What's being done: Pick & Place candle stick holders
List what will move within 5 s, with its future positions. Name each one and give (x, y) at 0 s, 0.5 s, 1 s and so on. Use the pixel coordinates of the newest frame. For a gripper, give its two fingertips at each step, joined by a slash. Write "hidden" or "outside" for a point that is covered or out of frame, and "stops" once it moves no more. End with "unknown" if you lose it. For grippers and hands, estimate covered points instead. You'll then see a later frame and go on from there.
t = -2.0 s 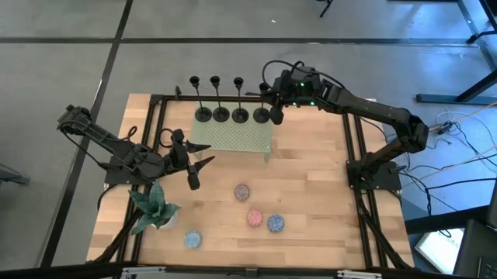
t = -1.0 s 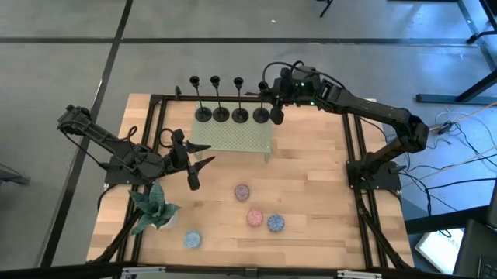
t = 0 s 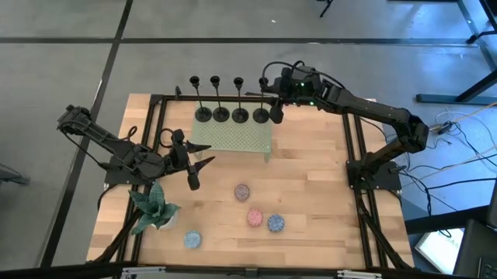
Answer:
robot's left gripper: (211, 147)/(215, 157) (211, 147)/(215, 157) (211, 147)/(215, 157) (219, 166)/(220, 176) (229, 180)/(228, 195) (241, 185)/(241, 202) (243, 183)/(245, 198) (243, 184)/(244, 200) stops
robot's right gripper: (259, 98)/(261, 91) (262, 98)/(265, 87) (286, 114)/(289, 104) (286, 173)/(285, 162) (283, 187)/(281, 176) stops

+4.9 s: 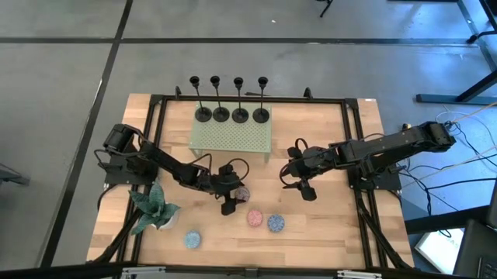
purple patterned candle tin: (242, 194) (242, 194) (242, 196) (243, 195) (239, 186) (219, 156) (208, 140) (201, 129) stops
robot's left gripper: (245, 186)/(246, 201) (245, 185)/(245, 202) (243, 189)/(243, 206) (245, 189)/(245, 203) (245, 183)/(246, 198) (221, 151)/(226, 166) (199, 127)/(210, 138) (197, 124)/(208, 134) (199, 123)/(211, 134) (199, 121)/(211, 133) (205, 129)/(212, 143)

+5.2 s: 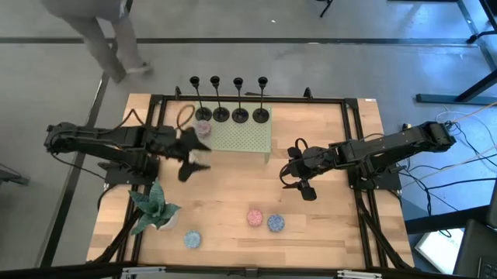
robot's left gripper: (211, 151)/(211, 168) (220, 193)/(210, 211) (220, 215)/(210, 232) (208, 229)/(201, 247) (198, 232)/(192, 250) (194, 229)/(188, 247) (197, 223)/(191, 241) (198, 223)/(193, 238) (218, 198)/(216, 214) (235, 149)/(236, 165) (229, 130)/(237, 144)

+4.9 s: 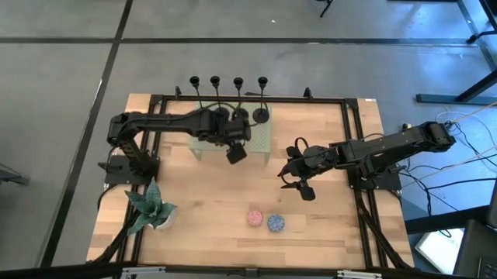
robot's left gripper: (230, 132)/(237, 146) (225, 129)/(232, 144) (221, 128)/(229, 141) (221, 127)/(228, 141) (221, 128)/(229, 142) stops

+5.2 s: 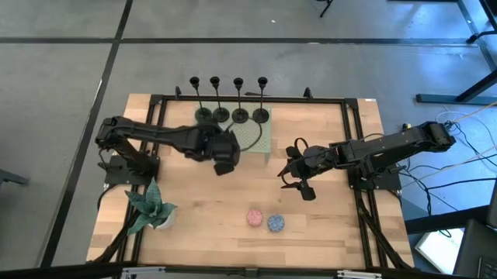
robot's left gripper: (222, 135)/(227, 150) (224, 145)/(225, 146) (221, 142)/(221, 142) (223, 138)/(223, 138) (229, 146)/(229, 146) (220, 170)/(220, 170) (223, 184)/(223, 185) (222, 173)/(224, 179) (222, 177)/(223, 184) stops
robot's right gripper: (281, 188)/(278, 177) (281, 188)/(278, 177) (281, 188)/(278, 177) (281, 188)/(278, 177) (281, 188)/(278, 177) (276, 187)/(273, 176) (263, 194)/(261, 183) (260, 220)/(256, 205) (258, 227)/(253, 209) stops

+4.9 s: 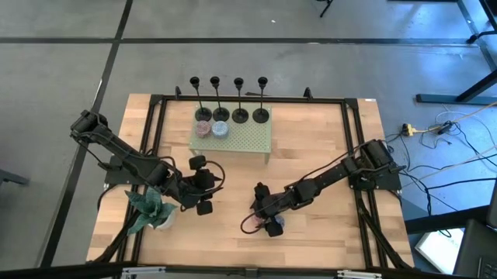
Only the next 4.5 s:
robot's right gripper: (256, 227)/(251, 208) (258, 225)/(253, 209) (255, 226)/(250, 210) (249, 209)/(243, 193) (247, 175)/(242, 159) (241, 145)/(239, 129) (237, 142)/(237, 127) (236, 141)/(236, 125) stops

